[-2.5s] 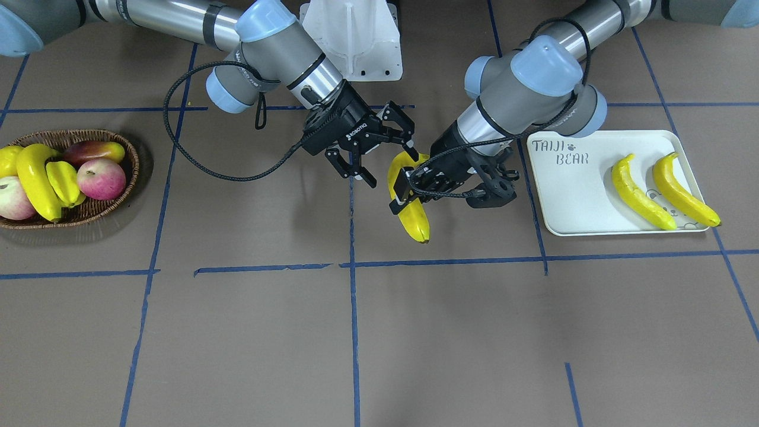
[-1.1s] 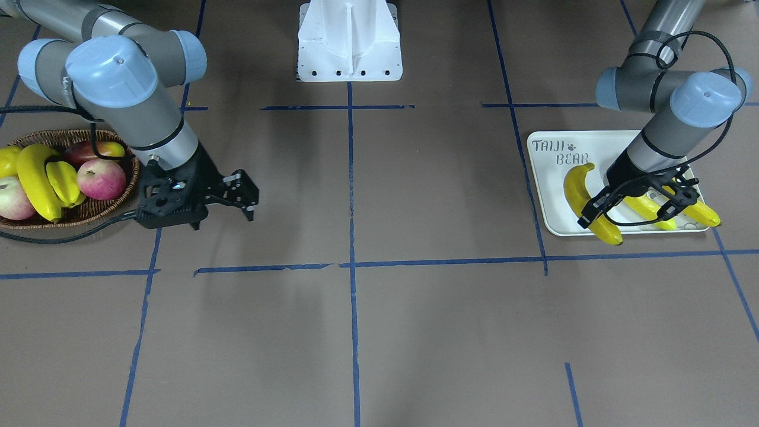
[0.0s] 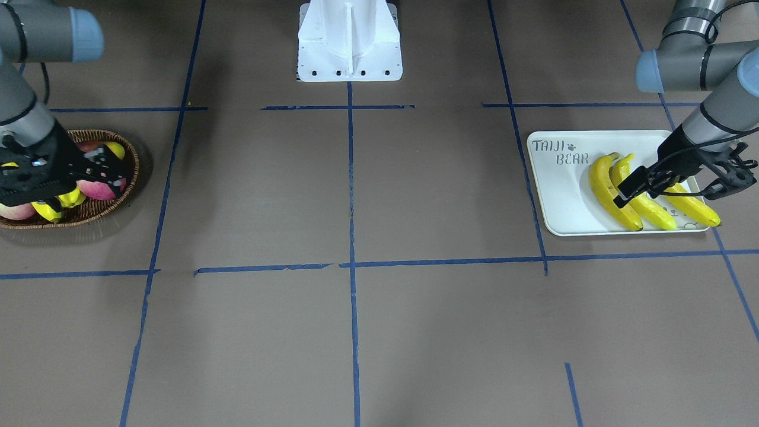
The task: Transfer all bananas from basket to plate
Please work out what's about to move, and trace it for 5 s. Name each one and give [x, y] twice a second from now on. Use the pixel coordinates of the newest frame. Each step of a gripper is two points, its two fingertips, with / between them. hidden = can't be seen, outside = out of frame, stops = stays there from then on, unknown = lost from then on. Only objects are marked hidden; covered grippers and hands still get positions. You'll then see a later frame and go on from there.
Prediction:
yellow banana: [37, 181] [37, 181] [37, 181] [37, 181] [37, 181] [37, 182] [38, 183] [29, 176] [20, 170] [92, 178] [180, 190]
robot's left gripper: [649, 196]/[617, 205] [643, 201]/[612, 209] [643, 202]/[611, 210] [642, 202]/[610, 210] [642, 202]/[610, 210] [642, 203]/[611, 210] [643, 203]/[611, 210] [642, 203]/[610, 210] [640, 204]/[608, 211] [618, 213]/[585, 218] [563, 216]/[530, 221]
robot's right gripper: [122, 195]/[67, 209] [60, 167]/[6, 184] [52, 159]/[1, 174] [48, 161]/[1, 173] [58, 161]/[19, 172] [57, 160]/[18, 171] [50, 164]/[28, 170] [44, 160]/[22, 166] [35, 144]/[11, 150] [88, 153]/[64, 160] [179, 161]/[157, 169]

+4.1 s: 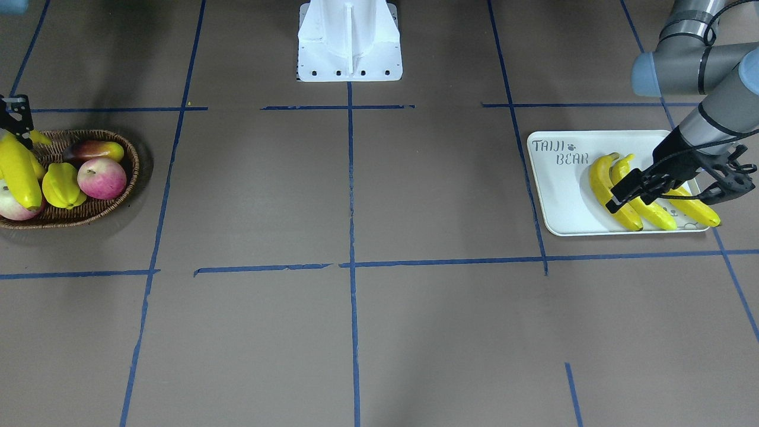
yellow banana: [19, 168] [107, 180] [194, 192] [273, 201] [315, 200] [357, 198] [385, 196] [391, 195] [399, 193] [438, 200] [483, 201]
robot's left gripper: [639, 204]/[606, 211] [612, 214]/[580, 220] [553, 216]/[519, 219] [503, 208]/[467, 207] [447, 207]/[408, 205] [422, 207]/[382, 207] [407, 206]/[367, 205] [397, 208]/[369, 207] [393, 211]/[378, 211] [418, 219]/[404, 220] [505, 231]/[494, 236]
robot's right gripper: [40, 144]/[15, 151] [101, 154]/[77, 162] [194, 163]/[172, 171] [298, 184]/[279, 191] [369, 185]/[349, 193] [390, 175]/[371, 184] [398, 169]/[379, 178] [401, 167]/[382, 176] [403, 162]/[378, 174] [380, 153]/[337, 175] [299, 187]/[255, 203]

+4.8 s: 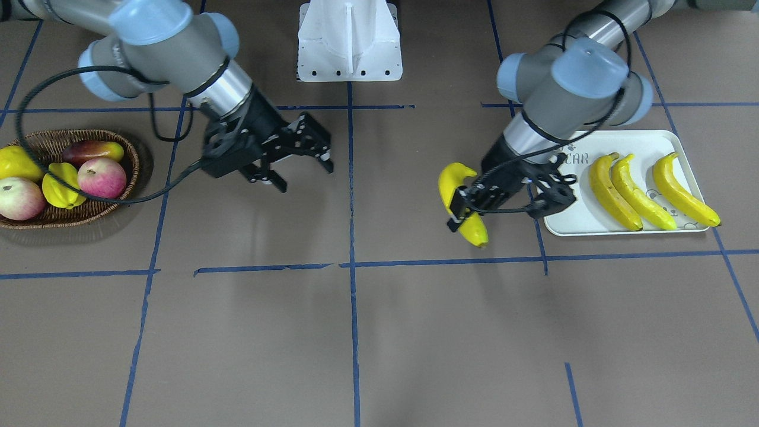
yellow banana: [460, 204] [514, 197] [568, 190] [593, 190] [588, 195] stops
robot's left gripper: [461, 226]/[449, 229] [554, 231]/[545, 239] [602, 210]/[593, 219] [613, 201]/[596, 215] [643, 196]/[610, 213] [744, 194]/[698, 201] outside outside stops
robot's right gripper: [334, 171]/[291, 190] [255, 204]/[208, 217] [200, 216]/[148, 227] [183, 221]/[129, 231] [143, 223]/[86, 234] [46, 217]/outside outside outside outside outside outside

